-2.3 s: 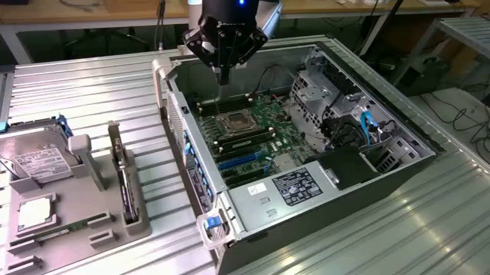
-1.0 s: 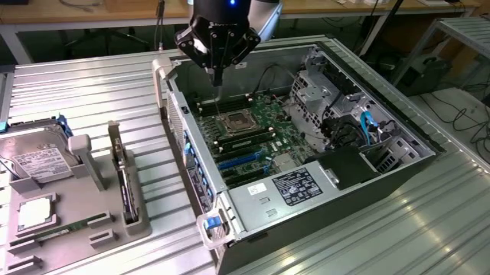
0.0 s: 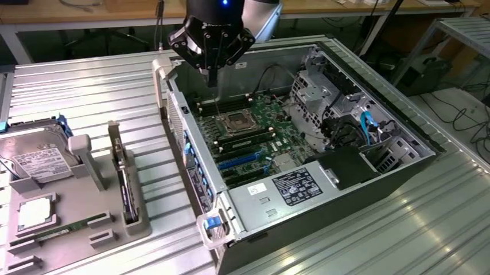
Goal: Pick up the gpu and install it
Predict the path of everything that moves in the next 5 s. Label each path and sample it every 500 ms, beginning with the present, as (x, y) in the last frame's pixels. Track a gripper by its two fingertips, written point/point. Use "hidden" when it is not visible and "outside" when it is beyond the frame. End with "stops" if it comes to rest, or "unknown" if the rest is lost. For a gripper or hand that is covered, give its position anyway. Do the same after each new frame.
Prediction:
gripper: (212, 84)/(211, 84) (210, 84)/(210, 84) (208, 84)/(208, 84) (206, 85)/(206, 85) (204, 85)/(204, 85) (201, 86)/(201, 86) (198, 86)/(198, 86) (196, 86)/(196, 86) (194, 87)/(194, 87) (192, 87)/(192, 87) (190, 87)/(190, 88)

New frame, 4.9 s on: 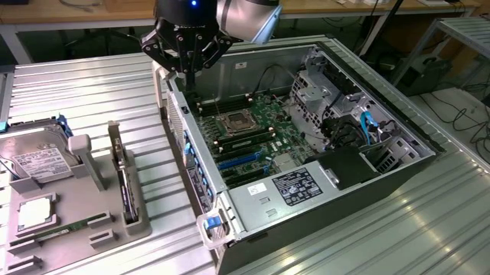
gripper: (190, 87)/(190, 87) (188, 88)/(188, 88) (186, 88)/(185, 88) (183, 89)/(183, 89) (181, 89)/(181, 89) (179, 89)/(178, 90) (176, 90)/(176, 90) (174, 90)/(173, 91) (171, 91)/(171, 91) (169, 92)/(168, 92) (166, 92)/(165, 92)

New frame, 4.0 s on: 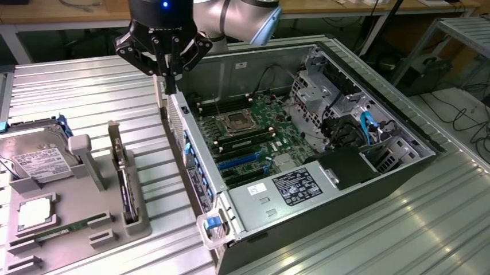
gripper: (171, 91)/(171, 91) (169, 92)/(168, 92) (166, 92)/(165, 92) (162, 93)/(162, 93) (160, 93)/(160, 93) (157, 94)/(157, 94) (154, 94)/(154, 95) (150, 95)/(150, 95) (146, 96)/(146, 96) (143, 96)/(143, 97) (140, 97)/(140, 97)

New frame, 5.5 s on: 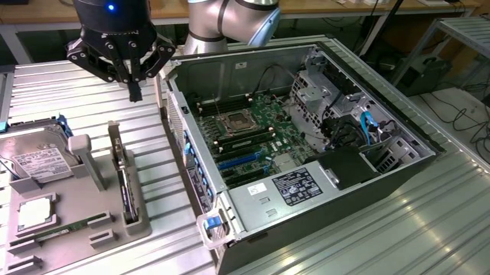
gripper: (137, 98)/(136, 98) (134, 98)/(134, 98) (130, 99)/(130, 99) (127, 100)/(126, 100) (123, 101)/(122, 101) (118, 102)/(118, 102) (115, 103)/(114, 103) (109, 107)/(109, 107) (103, 113)/(102, 113) (98, 117)/(97, 117) (98, 117)/(97, 117)

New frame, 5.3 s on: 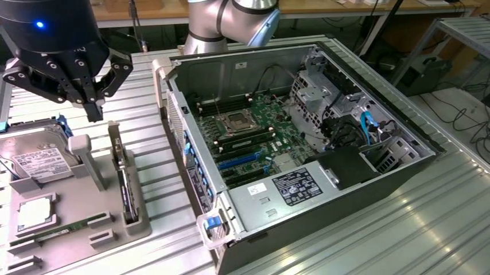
gripper: (98, 117)/(97, 117) (98, 117)/(97, 117) (104, 117)/(91, 118) (112, 115)/(82, 119) (117, 113)/(76, 119) (120, 117)/(76, 124) (121, 122)/(78, 129) (122, 124)/(79, 131) stops

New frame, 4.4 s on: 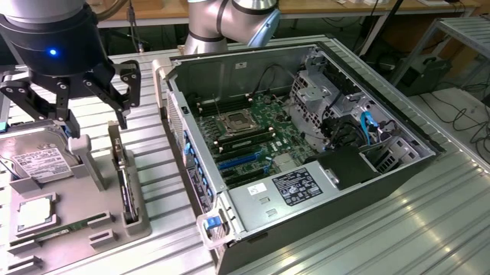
gripper: (123, 126)/(80, 133) (123, 127)/(81, 134) (123, 128)/(81, 135) (124, 130)/(82, 137) (124, 132)/(83, 139) (125, 134)/(84, 142) (126, 137)/(85, 144) (127, 140)/(86, 148) (128, 144)/(87, 152) (129, 147)/(88, 155) (129, 149)/(89, 157)

